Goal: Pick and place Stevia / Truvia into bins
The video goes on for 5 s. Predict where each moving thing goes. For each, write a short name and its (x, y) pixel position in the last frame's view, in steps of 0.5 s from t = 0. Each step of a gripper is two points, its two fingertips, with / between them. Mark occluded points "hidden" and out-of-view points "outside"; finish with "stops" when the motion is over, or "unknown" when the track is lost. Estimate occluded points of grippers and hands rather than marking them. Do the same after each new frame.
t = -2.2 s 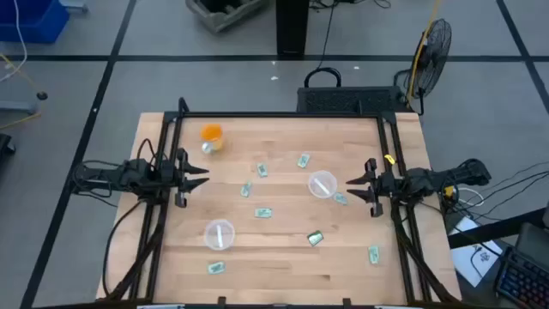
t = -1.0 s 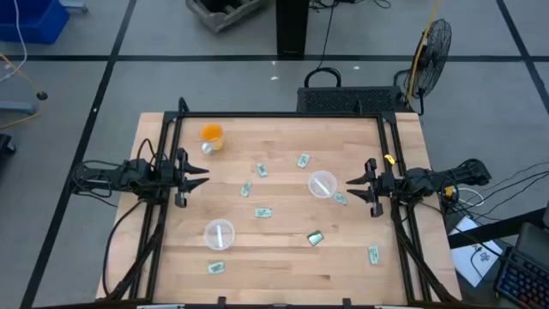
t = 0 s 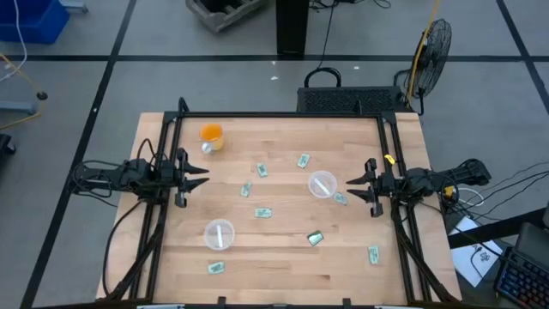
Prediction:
robot's left gripper: (209, 171)/(209, 179) (206, 162)/(207, 168) (210, 163)/(211, 170) (216, 162)/(217, 168) (226, 161)/(228, 168) (229, 167)/(230, 174) (235, 156)/(237, 162) (235, 153)/(238, 160) (236, 160)/(238, 167) stops
robot's right gripper: (347, 192)/(346, 186) (347, 192)/(346, 186) (348, 189)/(347, 184) (346, 187)/(345, 180) (346, 206)/(345, 200) (348, 205)/(348, 200) (352, 213)/(352, 209) (361, 214)/(363, 211) (365, 235)/(366, 230) (347, 255)/(346, 251) (351, 249)/(350, 246)

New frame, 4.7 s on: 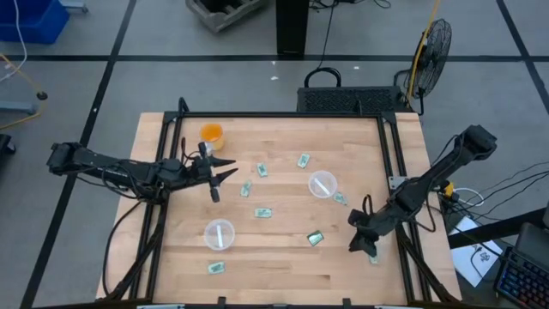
robot's right gripper: (350, 251)/(351, 248) (352, 254)/(352, 252) (353, 251)/(352, 249) (351, 248)/(351, 246) (348, 238)/(348, 236) (365, 233)/(366, 232) (375, 248)/(378, 247) (371, 244)/(374, 242) (373, 244)/(376, 243) stops

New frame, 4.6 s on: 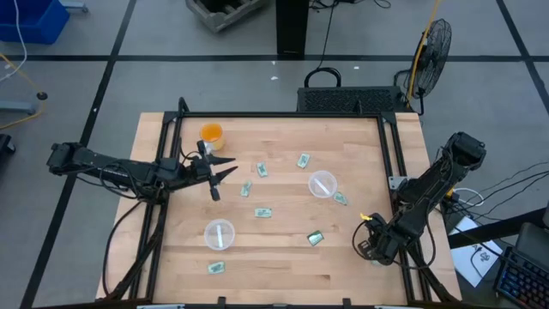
green sweetener packet: (375, 256) hidden hidden hidden (335, 188) (323, 180) (324, 184) (324, 188) (321, 189) stops
robot's left gripper: (236, 159)/(238, 166) (236, 159)/(238, 166) (236, 159)/(238, 166) (236, 159)/(238, 166) (236, 159)/(238, 166) (236, 159)/(238, 166) (236, 159)/(238, 166) (236, 159)/(238, 166) (236, 159)/(238, 166) (236, 160)/(238, 167) (232, 173)/(234, 178)
robot's right gripper: (375, 248)/(377, 247) (374, 248)/(376, 247) (375, 247)/(375, 247) (354, 231)/(354, 231) (340, 181)/(340, 181) (324, 174)/(324, 174) (323, 181)/(323, 181) (322, 186)/(322, 186) (319, 187)/(321, 183) (312, 179)/(313, 174) (312, 179)/(313, 174)

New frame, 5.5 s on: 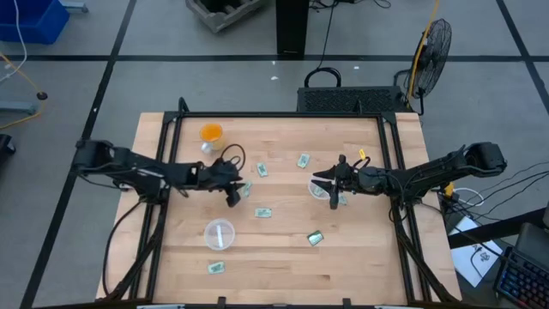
green sweetener packet: (246, 189) (247, 189) (245, 187) hidden (233, 225) hidden hidden hidden (225, 233) stops
robot's left gripper: (243, 179)/(245, 184) (247, 177)/(249, 182) (246, 176)/(248, 179) (254, 182)/(254, 182) (238, 220)/(238, 220) (230, 229)/(230, 230) (229, 231)/(229, 233) (228, 238)/(228, 238) (223, 251)/(223, 251) (205, 270)/(206, 271) (203, 263)/(205, 268)

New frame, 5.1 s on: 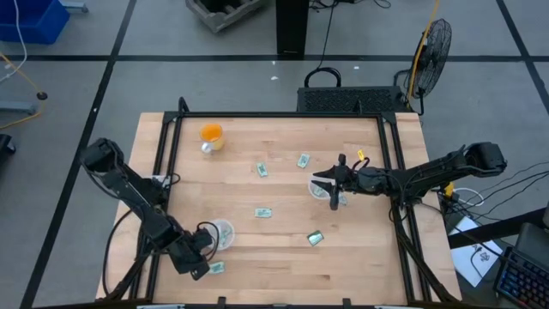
robot's left gripper: (203, 262)/(205, 267) (204, 260)/(207, 266) (209, 263)/(211, 268) (208, 264)/(211, 270) (208, 265)/(211, 271) (209, 268)/(209, 269) (222, 271)/(222, 271) (220, 250)/(220, 250) (218, 220)/(218, 220) (225, 224)/(226, 226) (225, 226)/(226, 227)

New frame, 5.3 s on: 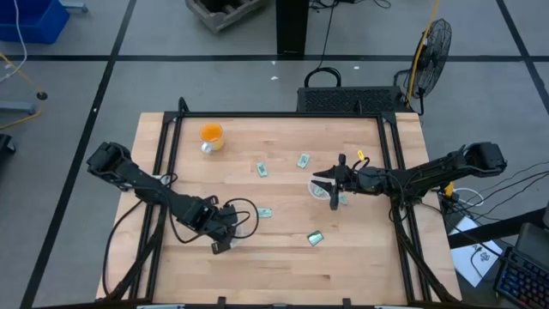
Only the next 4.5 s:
robot's left gripper: (225, 225)/(226, 228) (235, 228)/(236, 235) (246, 193)/(247, 201) (248, 173)/(248, 180) (250, 170)/(250, 176) (256, 173)/(256, 179) stops
robot's right gripper: (312, 179)/(313, 174) (312, 179)/(313, 174) (312, 178)/(313, 173) (322, 179)/(324, 174) (341, 207)/(341, 202) (348, 199)/(350, 195) (343, 202)/(345, 199) stops

